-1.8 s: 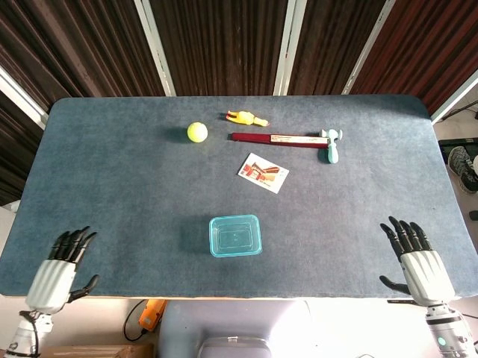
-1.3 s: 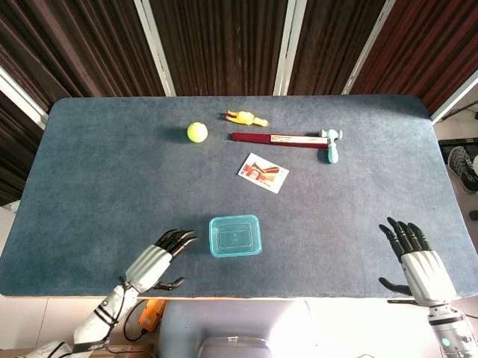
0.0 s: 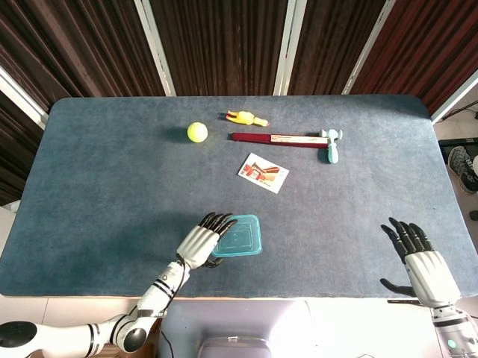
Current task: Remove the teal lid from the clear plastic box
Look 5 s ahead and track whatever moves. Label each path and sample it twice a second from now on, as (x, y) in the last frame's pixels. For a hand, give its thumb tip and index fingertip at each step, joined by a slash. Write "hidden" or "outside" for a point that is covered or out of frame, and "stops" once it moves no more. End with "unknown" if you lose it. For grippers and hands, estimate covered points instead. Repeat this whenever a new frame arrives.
teal plastic lid: (235, 236) (236, 231) (237, 230) (237, 231) (239, 233) (238, 236) (239, 243) (240, 249) stops
clear plastic box: (235, 236) (236, 233) (237, 231) (237, 233) (239, 235) (238, 237) (239, 244) (240, 250) stops
left robot hand: (223, 259)/(237, 221) (226, 254)/(240, 219) (227, 251)/(241, 217) (228, 253)/(241, 219) (228, 254)/(242, 220) (227, 257)/(241, 223) (228, 265)/(243, 230) (229, 271)/(245, 237) stops
right robot hand: (381, 280)/(382, 225) (382, 280)/(383, 225) (382, 280)/(382, 226) (381, 281)/(382, 227) (381, 282)/(382, 227) (375, 282)/(373, 228) (350, 278)/(340, 228) (302, 272)/(285, 238) (271, 272)/(260, 255) (265, 270)/(256, 258) (263, 270)/(255, 258)

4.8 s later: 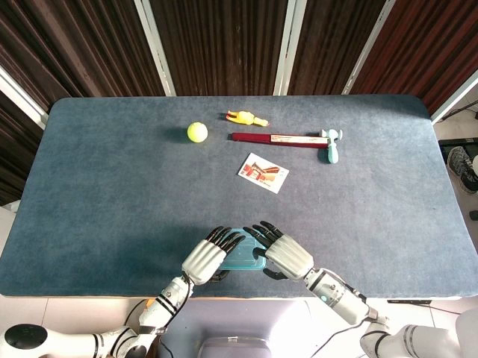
right robot hand: (264, 270)/(255, 258) (262, 271)/(254, 259) (261, 271)/(253, 260) (261, 271)/(252, 259) (261, 271)/(252, 259) (260, 270)/(253, 258) (260, 269)/(253, 256) (260, 268)/(253, 256) (260, 266)/(254, 254) (260, 263)/(254, 251) (260, 259)/(254, 247)

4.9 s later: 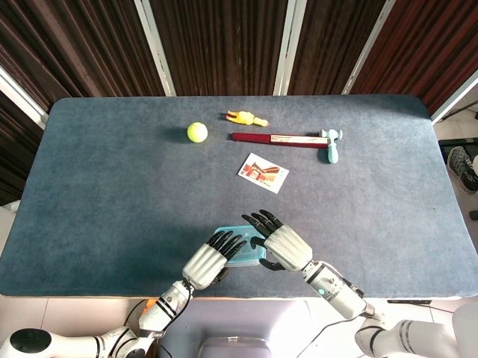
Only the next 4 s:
teal plastic lid: (240, 245) (240, 244) (240, 244) (240, 244) (239, 243) (241, 236) (248, 213) (288, 205) (285, 220)
left robot hand: (228, 268)/(246, 242) (228, 268)/(246, 242) (227, 268)/(246, 242) (226, 268)/(246, 241) (227, 268)/(245, 240) (224, 263)/(240, 230) (204, 245)/(217, 211) (168, 236)/(176, 199) (138, 230)/(141, 192)
right robot hand: (260, 260)/(254, 248) (261, 256)/(255, 244) (259, 257)/(252, 245) (257, 258)/(254, 249) (256, 257)/(254, 249) (258, 250)/(257, 242) (267, 230)/(266, 222) (299, 215)/(297, 208) (307, 251)/(282, 213)

